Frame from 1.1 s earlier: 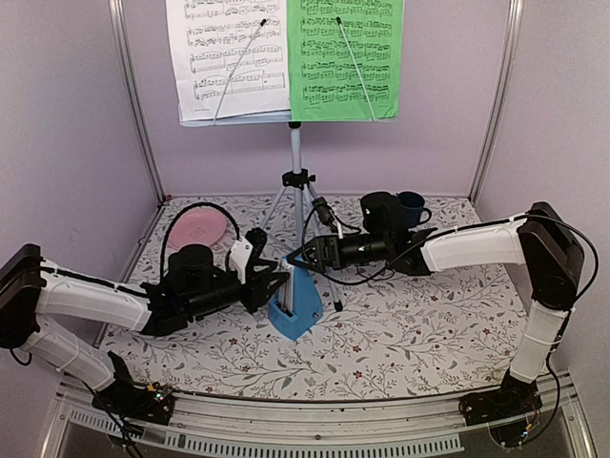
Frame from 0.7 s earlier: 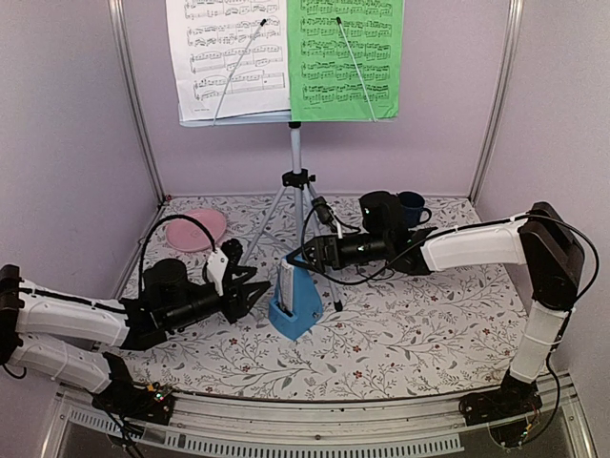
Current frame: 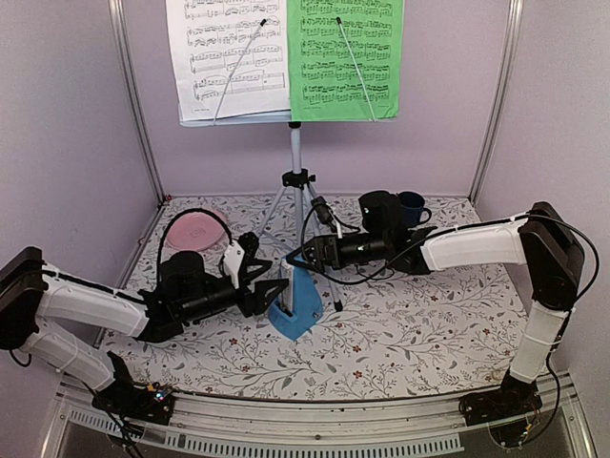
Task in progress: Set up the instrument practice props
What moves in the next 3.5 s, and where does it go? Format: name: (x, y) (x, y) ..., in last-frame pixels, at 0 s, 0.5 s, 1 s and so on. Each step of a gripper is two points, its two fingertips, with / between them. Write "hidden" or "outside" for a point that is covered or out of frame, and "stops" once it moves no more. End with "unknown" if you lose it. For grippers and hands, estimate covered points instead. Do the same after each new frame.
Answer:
robot's left gripper: (271, 264)/(287, 281) (261, 257)/(276, 269) (242, 255)/(257, 262) (205, 233)/(222, 236) (204, 238)/(221, 240) (192, 224)/(210, 223) (153, 206)/(179, 198) (156, 234)/(181, 223)
robot's right gripper: (287, 261)/(303, 258) (287, 261)/(303, 257) (287, 261)/(303, 257) (287, 261)/(303, 257) (284, 251)/(299, 247) (301, 215)/(315, 210) (387, 214)/(404, 216) (418, 236)/(441, 243)

